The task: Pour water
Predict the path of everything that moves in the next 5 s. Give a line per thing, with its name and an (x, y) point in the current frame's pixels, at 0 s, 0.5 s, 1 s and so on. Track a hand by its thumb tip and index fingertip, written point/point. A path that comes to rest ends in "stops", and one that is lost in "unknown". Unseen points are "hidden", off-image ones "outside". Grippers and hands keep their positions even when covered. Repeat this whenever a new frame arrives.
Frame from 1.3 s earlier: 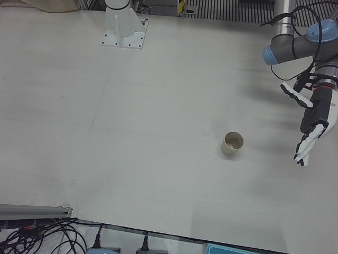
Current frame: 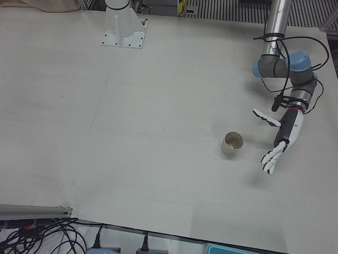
beige cup: (232, 143) (232, 143) (232, 143) (232, 143) (229, 142) (227, 141) (224, 140) (220, 139) (215, 137) (210, 134) (204, 130)
white five-fingered robot hand: (253, 110)/(261, 162) (246, 115)/(253, 163) (239, 120)/(244, 163) (231, 124)/(235, 163) (225, 123)/(228, 156) (220, 123)/(220, 148) (214, 124)/(214, 144) (208, 127)/(211, 143) (203, 129)/(206, 142) (198, 126)/(200, 138) (192, 123)/(194, 135)

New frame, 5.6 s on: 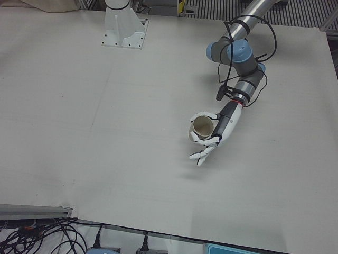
beige cup: (201, 129) (201, 128) (201, 127) (184, 123) (155, 117) (125, 111) (94, 105) (75, 100) (58, 96) (41, 92) (33, 88)
white five-fingered robot hand: (190, 121)/(191, 132) (190, 120)/(191, 131) (189, 119)/(190, 131) (174, 116)/(173, 127) (146, 110)/(143, 121) (117, 104)/(112, 114) (87, 98)/(80, 106) (68, 93)/(60, 101) (51, 89)/(43, 97) (35, 86)/(26, 93) (26, 82)/(17, 89)

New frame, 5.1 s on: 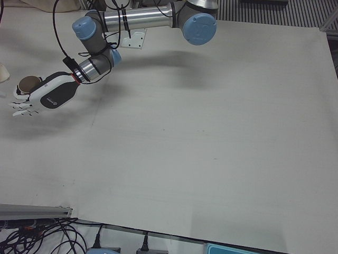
beige cup: (32, 87) (37, 87) (42, 86) (66, 95) (106, 113) (146, 130) (182, 139) (216, 145) (220, 146) stops
white five-fingered robot hand: (25, 81)/(15, 88) (30, 80)/(20, 87) (35, 79)/(26, 86) (59, 88)/(51, 96) (98, 104)/(91, 114) (138, 120)/(132, 133) (173, 130)/(169, 143) (207, 137)/(206, 148) (213, 133)/(213, 158) (215, 127)/(217, 169) (221, 121)/(223, 172)

